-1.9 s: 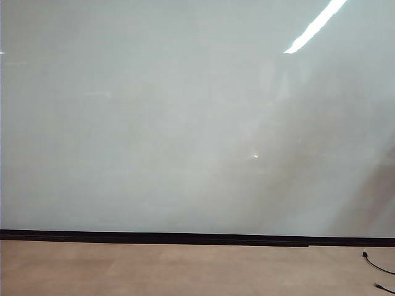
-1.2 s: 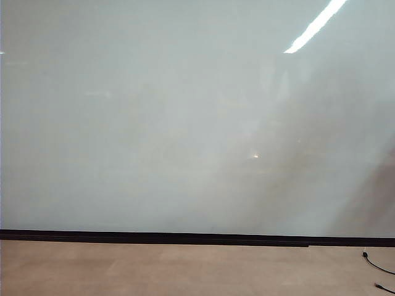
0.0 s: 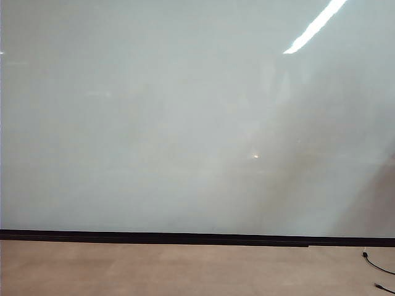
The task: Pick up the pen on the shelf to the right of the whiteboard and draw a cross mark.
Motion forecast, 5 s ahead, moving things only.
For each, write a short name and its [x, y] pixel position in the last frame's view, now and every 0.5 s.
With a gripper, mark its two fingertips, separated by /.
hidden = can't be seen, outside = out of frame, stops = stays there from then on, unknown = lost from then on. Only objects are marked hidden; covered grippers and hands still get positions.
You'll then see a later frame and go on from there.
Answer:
white marker pen: hidden hidden hidden hidden hidden hidden hidden hidden [339, 86] [274, 103] [254, 99]
robot's right gripper: outside outside outside outside outside outside outside outside [362, 78]/[366, 79] [283, 98]/[287, 99] [254, 98]/[257, 100]

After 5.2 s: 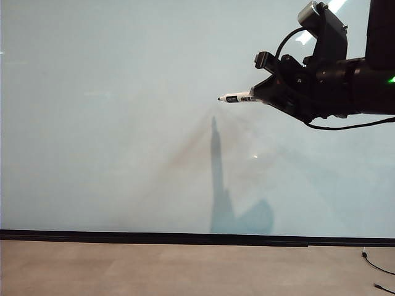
white marker pen: [247, 97] [251, 98] [255, 101] [263, 108] [276, 118] [287, 125] [290, 127] [280, 125] [256, 131] [250, 128] [256, 122]
robot's right gripper: [253, 94]/[256, 96] [251, 94]/[254, 96] [258, 98]/[262, 99] [266, 102]/[269, 104] [284, 117]/[287, 119] [290, 119]/[294, 120] [302, 126]/[306, 127] [287, 121]/[291, 122] [257, 128]/[260, 127] [256, 123]/[260, 122] [263, 116]/[266, 115]

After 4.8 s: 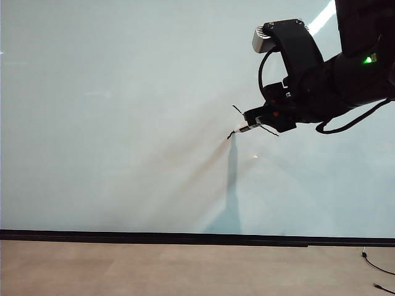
white marker pen: [253, 124] [259, 121] [265, 115] [273, 108] [284, 99] [294, 91] [287, 76] [348, 67] [390, 68] [394, 98] hidden
robot's right gripper: [261, 117]/[264, 116] [266, 114]/[270, 113] [274, 106]/[278, 105] [282, 95]/[286, 93] [296, 83]/[299, 81] [302, 75]/[305, 73] [293, 60]/[297, 59] [359, 43]/[363, 41] outside outside outside

